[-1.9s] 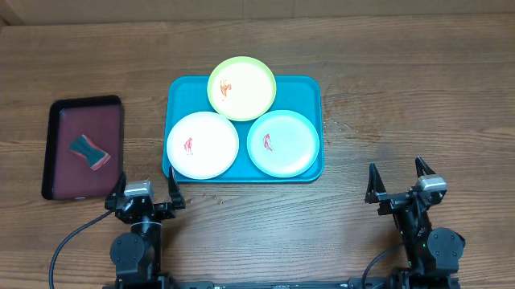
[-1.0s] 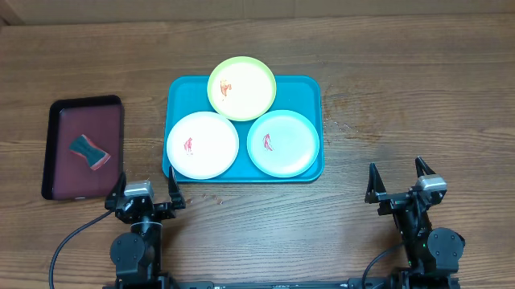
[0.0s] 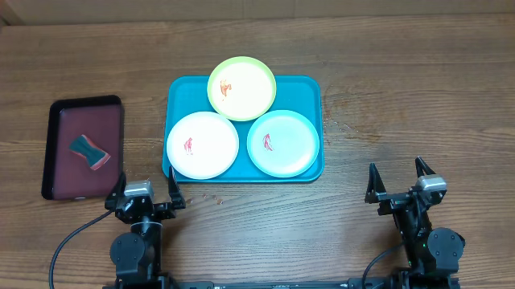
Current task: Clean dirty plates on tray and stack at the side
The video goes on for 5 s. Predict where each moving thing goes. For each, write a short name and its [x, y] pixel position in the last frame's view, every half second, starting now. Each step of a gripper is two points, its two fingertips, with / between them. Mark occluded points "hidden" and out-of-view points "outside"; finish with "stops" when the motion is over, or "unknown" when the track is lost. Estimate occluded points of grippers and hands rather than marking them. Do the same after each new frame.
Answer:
robot's left gripper: [125, 173]/[169, 168] [151, 157]/[189, 165] [131, 150]/[174, 149] [122, 135]/[164, 118] [69, 141]/[99, 108] [76, 161]/[97, 129] [86, 169]/[110, 142] [95, 164]/[97, 162] [77, 167]/[103, 141] [85, 157]/[94, 150] [70, 150]/[88, 136]

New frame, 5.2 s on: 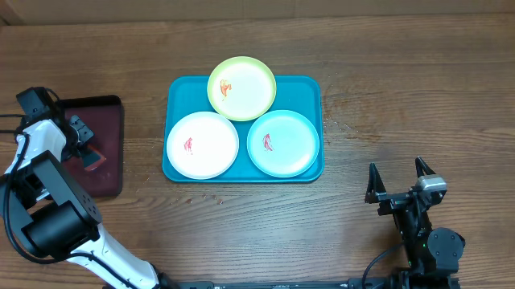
green and red sponge: [87, 154] [87, 155] [87, 155] [87, 157] [88, 163] [92, 164] [93, 164] [95, 165] [96, 165] [66, 124] [47, 105]
robot's left gripper: [78, 143]/[78, 143] [65, 159]/[96, 136] [81, 146]/[84, 145] [73, 162]/[89, 150] [72, 176]/[101, 155] [97, 168]/[100, 166] [101, 170]/[102, 170] [86, 176]/[114, 154] [97, 163]/[98, 163] [63, 116]/[63, 116] [87, 145]/[87, 145]

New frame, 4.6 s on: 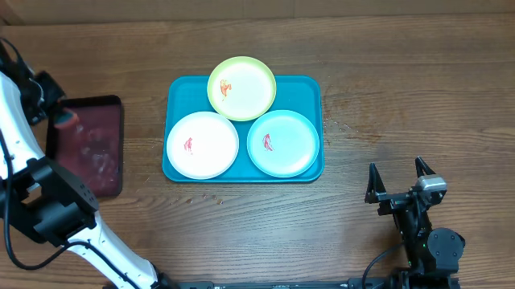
green and red sponge: [60, 114] [43, 103] [32, 100] [36, 114] [26, 83] hidden hidden hidden [206, 140] [208, 142] [210, 144]
robot's left gripper: [59, 108]/[59, 107] [84, 143]/[84, 142] [18, 86]/[18, 86] [40, 135]/[41, 135] [53, 124]/[53, 124] [34, 78]/[35, 78] [64, 128]/[64, 128] [84, 76]/[84, 76] [208, 134]/[208, 134] [204, 145]/[218, 141] [181, 117]/[198, 113]

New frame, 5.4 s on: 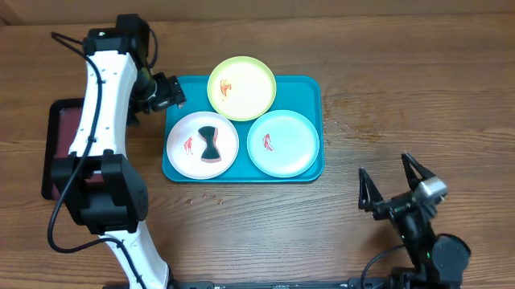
green and red sponge: [210, 144] [210, 144] [210, 144] [210, 144] [210, 144] [210, 144] [211, 144] [213, 144] [213, 146] [207, 149] [192, 148]
robot's left gripper: [141, 124]/[178, 107] [142, 126]/[179, 109] [143, 127]/[180, 110] [143, 128]/[181, 111] [144, 129]/[181, 111] [156, 126]/[190, 112] [169, 129]/[193, 121] [194, 146]/[212, 140] [206, 143]/[219, 139] [207, 151]/[207, 151] [180, 147]/[181, 147]
robot's right gripper: [362, 168]/[402, 152] [393, 162]/[446, 138] [354, 90]/[376, 75] [244, 110]/[271, 106] [232, 126]/[251, 123] [233, 128]/[247, 125] [239, 133]/[243, 132] [240, 135]/[242, 135] stops

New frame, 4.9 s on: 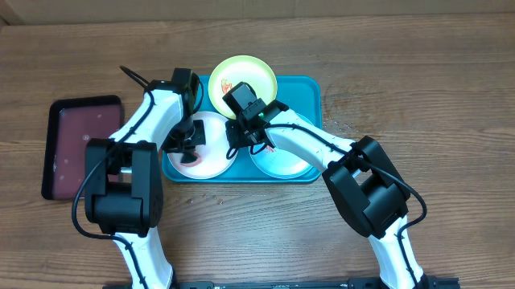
green and red sponge: [190, 152] [201, 136] [191, 144] [183, 140] [195, 135] [172, 147] [131, 123] [92, 139] stops
white plate: [203, 145] [203, 145] [200, 146] [197, 145] [199, 143] [200, 142] [202, 126] [197, 96] [200, 102] [260, 103] [352, 89]
robot's left gripper: [185, 151]/[185, 151] [207, 130]/[207, 130] [187, 142]/[188, 142] [173, 133]/[174, 133] [209, 139]/[209, 139] [166, 150]/[166, 150] [116, 113]/[116, 113] [88, 136]/[88, 136] stops
robot's right gripper: [239, 137]/[241, 136] [239, 137]/[241, 136] [238, 137]/[241, 136] [235, 137]/[237, 137] [236, 136]/[238, 136] [236, 136]/[237, 136] [242, 108]/[242, 108] [214, 86]/[214, 86] [212, 84]/[212, 84] [300, 76]/[300, 76] [393, 93]/[393, 93]

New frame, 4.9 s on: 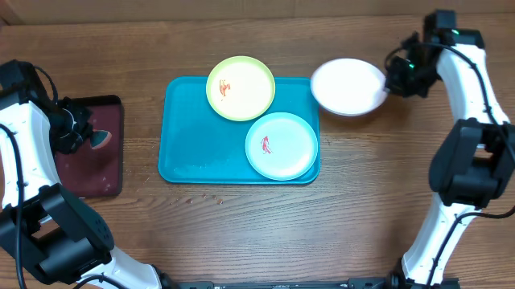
green and red sponge: [93, 137] [93, 137] [116, 122] [137, 116] [139, 116] [144, 114] [152, 113] [167, 113] [193, 115] [210, 119] [199, 122]
white plate: [349, 87] [365, 100] stops
yellow plate: [241, 88] [241, 88] [241, 88] [241, 88] [238, 91] [225, 102] [214, 111] [214, 113] [213, 116] [212, 119] [210, 121]
robot's left gripper: [91, 134]/[91, 133] [91, 133]/[91, 133] [115, 116]/[115, 116] [136, 111]/[136, 111] [136, 112]/[136, 112] [139, 111]/[140, 111] [152, 108]/[152, 108] [167, 107]/[167, 107] [192, 104]/[193, 104] [211, 115]/[212, 115] [186, 125]/[186, 125]
robot's right gripper: [384, 90]/[384, 90] [392, 103]/[402, 107] [344, 41]/[372, 47] [270, 74]/[282, 73] [270, 81]/[278, 81] [260, 92]/[260, 92] [239, 102]/[247, 100] [243, 102]/[248, 100] [246, 110]/[246, 110] [245, 114]/[245, 114] [244, 117]/[244, 117]

